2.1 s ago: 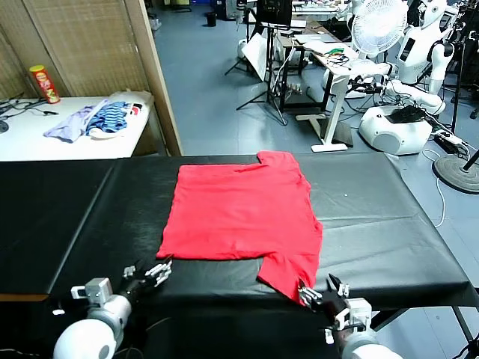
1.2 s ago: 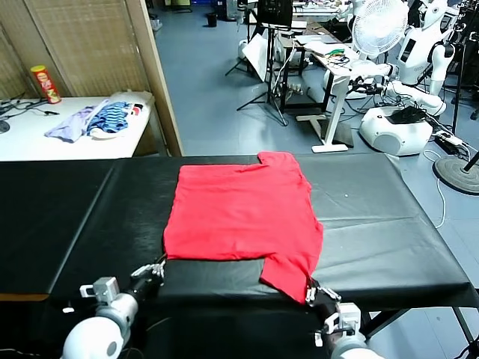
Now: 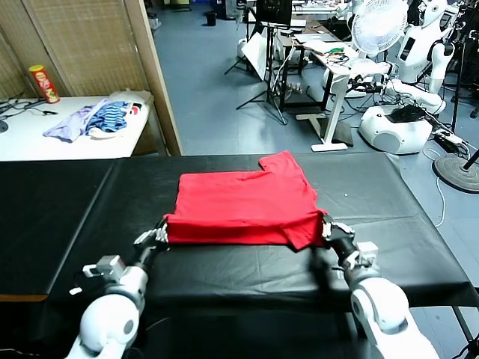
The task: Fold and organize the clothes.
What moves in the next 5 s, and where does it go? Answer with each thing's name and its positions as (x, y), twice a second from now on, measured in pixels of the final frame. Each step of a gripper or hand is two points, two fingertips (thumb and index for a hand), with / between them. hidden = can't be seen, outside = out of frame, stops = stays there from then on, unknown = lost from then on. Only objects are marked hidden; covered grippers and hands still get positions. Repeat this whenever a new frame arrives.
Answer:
red t-shirt: (251, 205) (249, 203) (249, 204) (245, 207) (235, 217) (228, 227) stops
human hand: outside outside outside outside outside outside outside (469, 150)/(465, 145) (469, 158)/(460, 151) (469, 159)/(461, 153) (473, 157)/(467, 152)
robot's left gripper: (168, 216)/(170, 216) (161, 214)/(176, 213) (161, 236)/(183, 234) (170, 240)/(172, 240) (151, 253)/(153, 252) (128, 269)/(148, 267) (122, 245)/(153, 243) (146, 194)/(170, 192) (152, 193)/(170, 191) (160, 194)/(162, 194) (158, 193)/(160, 193)
robot's right gripper: (314, 206)/(312, 206) (329, 219)/(303, 224) (322, 234)/(310, 236) (314, 238)/(311, 238) (314, 252)/(311, 253) (324, 260)/(299, 266) (326, 199)/(299, 204) (302, 169)/(279, 172) (290, 176)/(271, 177) (280, 178)/(279, 178) (279, 173)/(277, 173)

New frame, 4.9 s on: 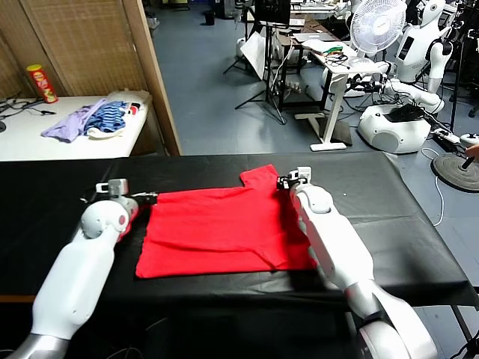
red t-shirt: (228, 229) (228, 229) (228, 229) (228, 229) (228, 229) (227, 236) (225, 243) stops
robot's left gripper: (158, 193)/(160, 193) (157, 192)/(159, 192) (158, 194)/(160, 194) (156, 193)/(158, 193) (152, 192)/(154, 192) (151, 210)/(154, 210) (146, 230)/(148, 231) (142, 240)/(149, 240) (134, 229)/(161, 229) (145, 219)/(168, 216) (155, 221)/(159, 221)
robot's right gripper: (279, 175)/(278, 175) (280, 171)/(277, 172) (282, 175)/(267, 176) (277, 174)/(275, 174) (280, 170)/(278, 170) (295, 200)/(294, 201) (293, 224)/(291, 225) (305, 222)/(291, 225) (312, 201)/(288, 204) (292, 208)/(274, 210) (285, 209)/(282, 209)

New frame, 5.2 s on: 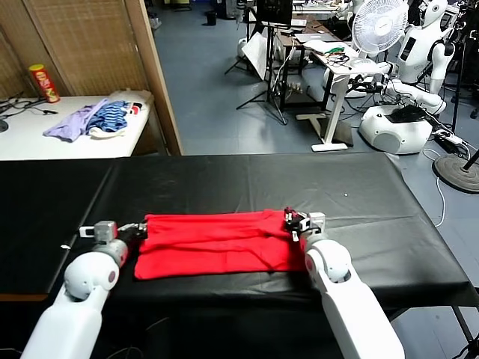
red t-shirt: (223, 244) (224, 244) (225, 244) (225, 244) (214, 243) (180, 241) (180, 239) (193, 239) stops
robot's left gripper: (148, 219)/(150, 219) (141, 223)/(144, 223) (132, 234)/(159, 231) (140, 243)/(164, 238) (149, 241)/(152, 241) (93, 221)/(97, 222) (160, 220)/(163, 220) (204, 223)/(207, 223) (207, 223)/(227, 219) (159, 223)/(185, 218) (143, 225)/(168, 219)
robot's right gripper: (289, 208)/(287, 208) (293, 209)/(288, 210) (310, 207)/(285, 209) (308, 208)/(283, 211) (309, 207)/(282, 211) (313, 206)/(286, 209) (321, 210)/(293, 212) (319, 210)/(291, 213) (296, 211)/(269, 216) (239, 206)/(214, 217) (244, 208)/(220, 221)

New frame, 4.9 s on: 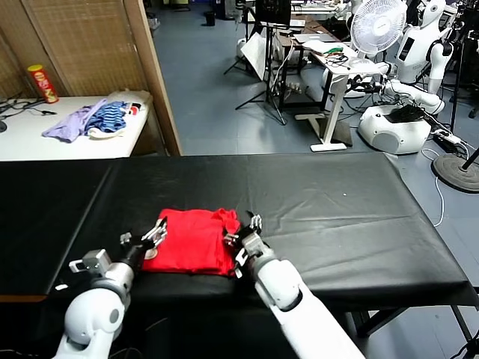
red t-shirt: (193, 242) (193, 242) (193, 242) (159, 232) (124, 222) (105, 218) (149, 236) (158, 239) (171, 234) (191, 230) (195, 229)
robot's left gripper: (142, 223)/(168, 218) (145, 238)/(164, 227) (155, 240)/(164, 232) (143, 236)/(146, 235) (86, 213)/(90, 214) (117, 206)/(121, 207) (196, 221)/(216, 227) (184, 209)/(215, 218) (179, 211)/(210, 219) (169, 215)/(200, 221) (153, 226)/(185, 230)
robot's right gripper: (244, 210)/(221, 225) (260, 192)/(233, 199) (271, 189)/(243, 193) (290, 204)/(262, 208) (297, 214)/(268, 217) (296, 217)/(268, 221) (266, 228)/(239, 234) (218, 238)/(195, 244) (206, 236)/(204, 237) (246, 211)/(238, 219) (295, 216)/(268, 232)

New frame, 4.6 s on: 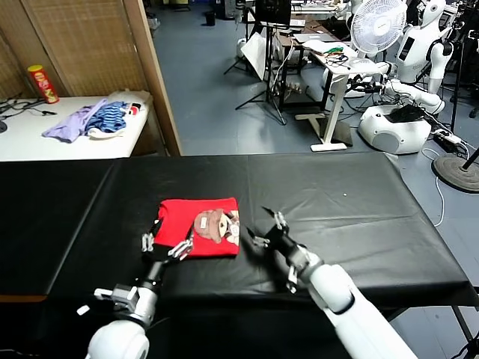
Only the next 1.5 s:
robot's left gripper: (166, 217)/(197, 222) (147, 231)/(179, 234) (113, 289)/(147, 288) (106, 299)/(141, 298)
robot's right gripper: (255, 209)/(242, 222) (310, 225)/(281, 239) (336, 272)/(303, 277) (333, 296)/(299, 300)

